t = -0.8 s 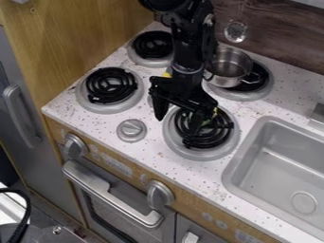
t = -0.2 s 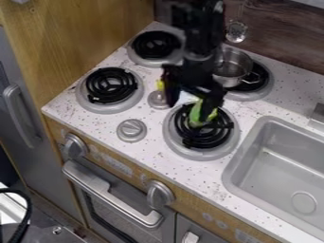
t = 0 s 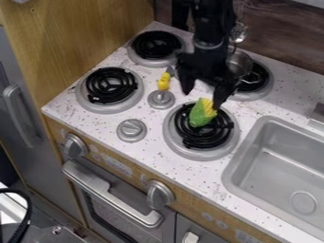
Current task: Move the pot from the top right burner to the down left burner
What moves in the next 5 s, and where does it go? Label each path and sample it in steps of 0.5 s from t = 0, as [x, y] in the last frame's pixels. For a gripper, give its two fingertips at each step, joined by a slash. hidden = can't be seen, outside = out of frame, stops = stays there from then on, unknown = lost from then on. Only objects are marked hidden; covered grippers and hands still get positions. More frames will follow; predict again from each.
small steel pot: [227, 67] [227, 67] [225, 67] [221, 66] [218, 66] [212, 63] [204, 58] [155, 59] [124, 62] [117, 70] [110, 78]
black robot gripper: [186, 94]/[215, 110] [212, 79]/[235, 97] [226, 71]/[244, 90] [224, 75]/[238, 90] [222, 78]/[231, 91] [218, 77]/[226, 88] [215, 73]/[221, 83] [168, 73]/[174, 80] [138, 74]/[145, 80] [131, 76]/[143, 83] [124, 79]/[142, 87]

